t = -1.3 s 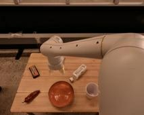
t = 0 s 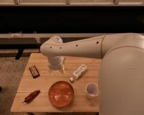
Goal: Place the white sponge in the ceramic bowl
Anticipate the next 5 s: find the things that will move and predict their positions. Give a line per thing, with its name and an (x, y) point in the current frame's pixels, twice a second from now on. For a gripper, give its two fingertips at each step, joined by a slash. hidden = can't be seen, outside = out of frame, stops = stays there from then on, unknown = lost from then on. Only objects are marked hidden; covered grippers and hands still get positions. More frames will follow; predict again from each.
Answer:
white sponge: (60, 61) (60, 61) (60, 61) (60, 61) (60, 61) hidden hidden hidden hidden (60, 63) (58, 72)
robot's right gripper: (50, 75)/(65, 74) (50, 75)/(65, 74) (51, 75)/(65, 74) (52, 67)/(64, 66) (53, 63)/(64, 63) (52, 60)/(62, 60) (55, 60)/(65, 60) (57, 62)/(65, 61) (60, 62)/(62, 62) (60, 63)/(61, 63) (58, 73)/(59, 73)

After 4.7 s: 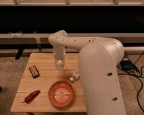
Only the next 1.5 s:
white sponge: (60, 65) (57, 77) (55, 92) (56, 94)
robot's right gripper: (60, 66)/(61, 66) (55, 78)/(60, 78) (47, 93)/(64, 92) (46, 95)/(66, 94)

